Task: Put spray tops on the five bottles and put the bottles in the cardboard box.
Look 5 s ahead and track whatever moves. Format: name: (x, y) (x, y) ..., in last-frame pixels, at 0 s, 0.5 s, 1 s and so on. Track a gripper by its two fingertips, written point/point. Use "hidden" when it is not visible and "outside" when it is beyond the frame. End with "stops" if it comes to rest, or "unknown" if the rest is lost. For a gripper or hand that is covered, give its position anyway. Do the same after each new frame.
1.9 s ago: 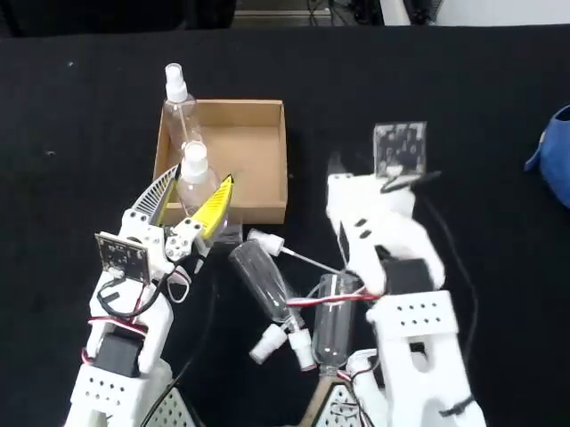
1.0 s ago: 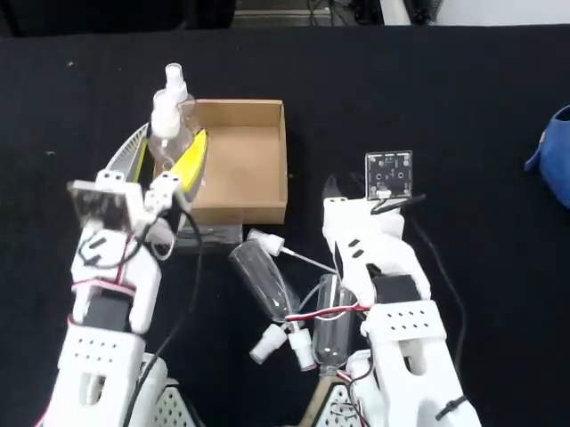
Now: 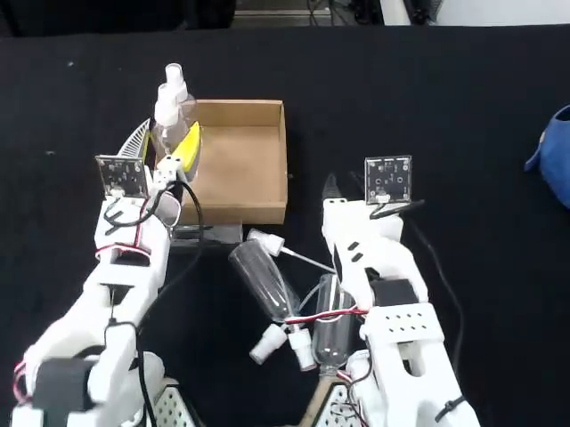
left gripper: (151, 118)/(198, 122) (156, 116)/(201, 118) (155, 118)/(200, 119) (154, 120)/(198, 121) (152, 122)/(196, 123) (146, 123)/(196, 124) (142, 123)/(198, 125) (140, 125)/(198, 126) (132, 136)/(194, 138) (120, 160)/(184, 161) (81, 195)/(147, 191)

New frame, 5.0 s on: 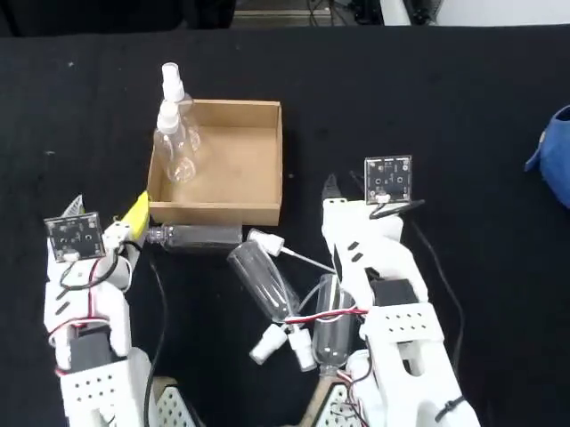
clear plastic bottle: (265, 284) (265, 284) (265, 284) (265, 284) (265, 284) (260, 288) (253, 295) (248, 299) (234, 300) (205, 283) (170, 266)
clear plastic bottle: (197, 237) (197, 237) (197, 237) (197, 237) (197, 237) (196, 237) (192, 238) (190, 237) (184, 236) stops
white spray top with tube: (280, 329) (280, 329) (280, 329) (280, 329) (280, 329) (279, 331) (278, 333) (275, 333) (268, 333) stops
white spray top with tube: (296, 331) (296, 331) (296, 331) (296, 331) (296, 331) (295, 331) (293, 333) (290, 336) (281, 341) (277, 345) (272, 352)
left gripper: (81, 195)/(147, 191) (73, 213)/(140, 211) (66, 232)/(132, 230) (66, 238)/(132, 235) (68, 240)/(134, 235) (69, 242)/(134, 236) (69, 242)/(134, 236) (69, 242)/(134, 236) (69, 242)/(134, 236) (66, 243)/(131, 236) (50, 252)/(109, 238)
right gripper: (330, 174)/(335, 174) (301, 196)/(311, 193) (273, 218)/(288, 211) (261, 240)/(284, 226) (254, 261)/(286, 240) (239, 287)/(278, 259) (233, 302)/(270, 272) (228, 308)/(260, 277) (216, 311)/(242, 280) (189, 295)/(213, 264) (156, 280)/(178, 247)

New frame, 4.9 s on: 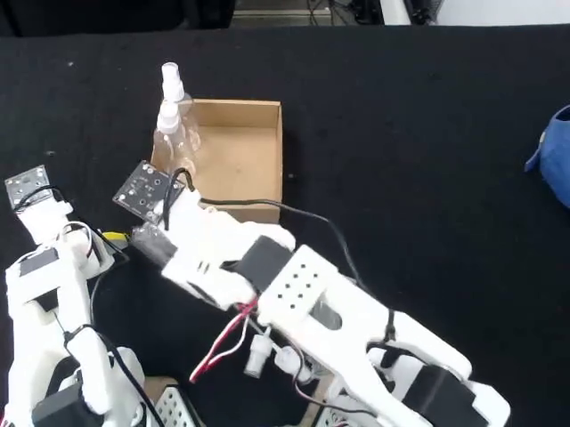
clear plastic bottle: (175, 259) (148, 293) hidden (121, 273) (124, 276) (120, 280) (116, 286) (113, 291) (110, 296) stops
white spray top with tube: (275, 348) (261, 371) stops
left gripper: (62, 245)/(128, 236) (0, 280)/(32, 249) (0, 295)/(24, 262) (14, 267)/(67, 259) (66, 229)/(109, 263) (59, 240)/(92, 271) (50, 245)/(86, 276) (41, 251)/(80, 282) (45, 259)/(87, 293) (84, 272)/(128, 316) (95, 277)/(142, 318)
right gripper: (161, 273)/(184, 241) (134, 307)/(154, 271) (125, 307)/(147, 270) (165, 292)/(189, 255) (282, 260)/(310, 240) (290, 266)/(304, 255) (290, 265)/(301, 256) (290, 265)/(299, 257) stops

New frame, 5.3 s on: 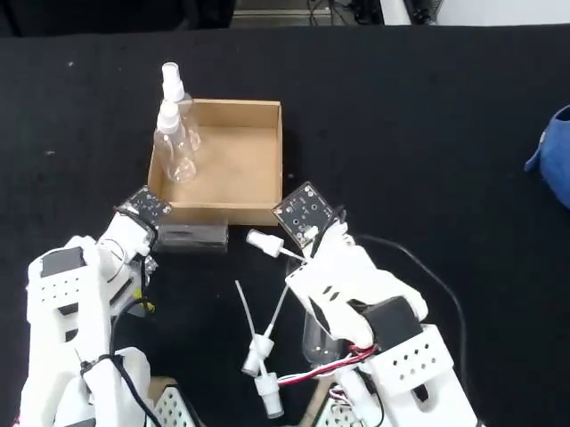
clear plastic bottle: (110, 296) (76, 301) (41, 306) (32, 313) (40, 322) (45, 324) (46, 320) (33, 317) (26, 302) (43, 276) (68, 247)
left gripper: (105, 276)/(153, 310) (67, 280)/(112, 312) (29, 285)/(71, 314) (19, 288)/(63, 315) (27, 292)/(77, 316) (32, 293)/(87, 318) (36, 295)/(85, 320) (21, 290)/(65, 310) (9, 275)/(53, 284) (18, 256)/(62, 245) (31, 224)/(74, 208)
right gripper: (289, 264)/(297, 258) (289, 264)/(297, 258) (289, 264)/(297, 258) (289, 264)/(297, 258) (289, 265)/(297, 259) (289, 265)/(297, 259) (289, 265)/(297, 259) (289, 265)/(297, 259) (295, 263)/(303, 256) (308, 257)/(318, 250) (298, 267)/(324, 249)

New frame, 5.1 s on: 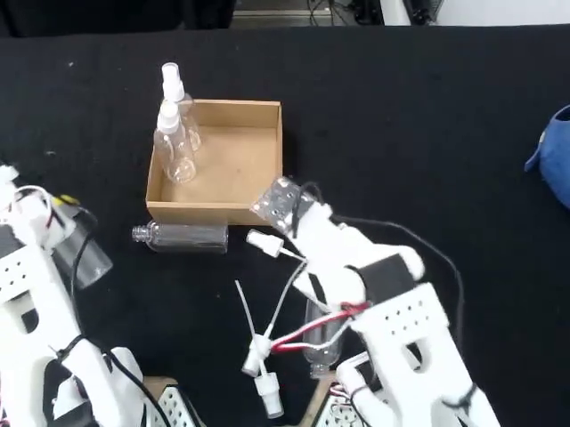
clear plastic bottle: (73, 241) (75, 239) (77, 238) (79, 236) (75, 237) (77, 232) (82, 216) (89, 212) (98, 220) (109, 217) (121, 214)
white spray top with tube: (283, 249) (290, 253) (297, 257) (305, 261) (405, 257) hidden hidden hidden hidden hidden hidden
left gripper: (34, 217)/(77, 201) (36, 215)/(79, 199) (39, 212)/(81, 196) (41, 210)/(84, 194) (37, 212)/(79, 195) (39, 206)/(82, 189) (47, 183)/(90, 173) (54, 176)/(98, 170) (64, 187)/(108, 180) (75, 186)/(122, 180) (87, 185)/(137, 179)
right gripper: (295, 270)/(325, 249) (293, 266)/(317, 248) (292, 262)/(309, 247) (290, 257)/(301, 246) (393, 250)/(406, 243) (465, 254)/(479, 250) (473, 259)/(486, 256) (473, 259)/(486, 257) (467, 254)/(481, 252) (460, 245)/(474, 242) (453, 236)/(467, 233)

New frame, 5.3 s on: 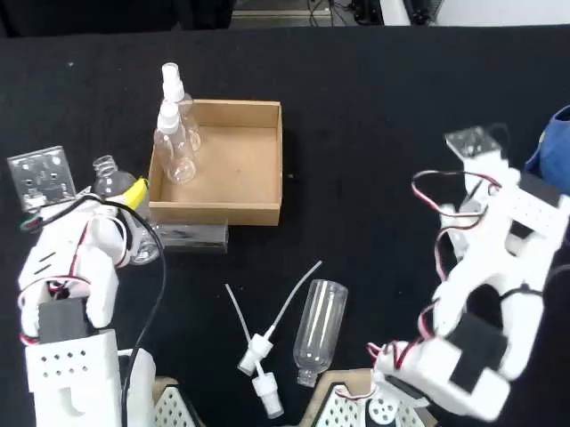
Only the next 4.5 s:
clear plastic bottle: (127, 212) (129, 211) (129, 211) (129, 211) (129, 211) (130, 211) (130, 199) (146, 191) (172, 188) (199, 186)
white spray top with tube: (460, 242) (459, 241) (457, 262) hidden hidden (452, 242) (389, 176) (329, 121) (280, 86) (232, 51)
left gripper: (94, 185)/(145, 179) (96, 184)/(148, 178) (96, 184)/(148, 178) (96, 184)/(148, 178) (96, 184)/(148, 178) (97, 184)/(149, 178) (97, 174)/(148, 167) (113, 167)/(164, 163) (141, 163)/(193, 165) (169, 160)/(221, 168)
right gripper: (449, 230)/(463, 227) (448, 230)/(462, 227) (447, 249)/(462, 245) (447, 237)/(465, 238) (448, 241)/(463, 241) (443, 231)/(458, 228) (376, 151)/(402, 146) (312, 94)/(345, 85) (259, 65)/(298, 50) (207, 35)/(250, 16)

